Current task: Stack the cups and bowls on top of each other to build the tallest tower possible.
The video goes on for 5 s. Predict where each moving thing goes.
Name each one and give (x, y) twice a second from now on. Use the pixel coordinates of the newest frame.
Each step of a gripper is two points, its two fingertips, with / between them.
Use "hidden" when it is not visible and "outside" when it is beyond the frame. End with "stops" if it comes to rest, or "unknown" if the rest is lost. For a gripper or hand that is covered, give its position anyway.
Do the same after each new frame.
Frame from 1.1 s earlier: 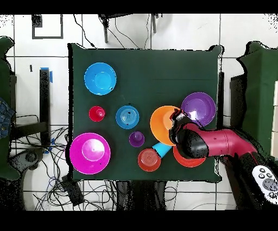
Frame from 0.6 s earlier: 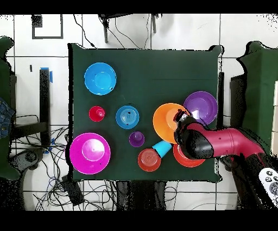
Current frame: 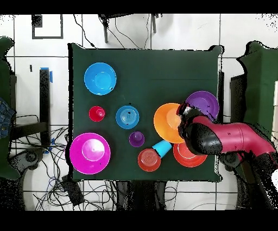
orange bowl: (174, 123) (174, 123) (174, 123) (174, 123) (174, 123) (172, 126) (172, 127) (172, 128) (170, 130) (165, 137) (161, 142)
large red bowl: (191, 150) (191, 150) (191, 150) (191, 150) (191, 150) (191, 151) (192, 151) (192, 151) (193, 152) (194, 152) (195, 153)
small red bowl: (149, 160) (149, 160) (149, 160) (149, 160) (149, 160) (149, 160) (149, 160) (149, 160) (149, 160) (148, 162) (146, 167)
light blue cup: (162, 149) (162, 149) (162, 149) (162, 149) (162, 149) (163, 150) (164, 151) (164, 151) (165, 154) (169, 162) (173, 173)
purple cup: (137, 139) (137, 139) (137, 139) (137, 139) (137, 139) (137, 139) (137, 139) (137, 139) (137, 139) (136, 139) (131, 138)
gripper: (186, 102)/(193, 106) (189, 94)/(197, 99) (192, 83)/(200, 87) (188, 83)/(195, 87) (179, 82)/(186, 85) (169, 98)/(176, 101) (169, 103)/(177, 106) (170, 103)/(177, 106) (166, 105)/(172, 109) (153, 114)/(160, 118) (143, 140)/(150, 144)

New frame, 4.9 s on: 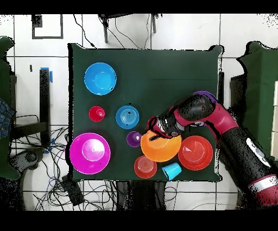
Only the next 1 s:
light blue cup: (172, 171) (177, 180) (180, 183)
purple cup: (134, 139) (120, 134) (119, 133)
gripper: (144, 136)/(151, 140) (140, 153)/(148, 157) (139, 165)/(146, 168)

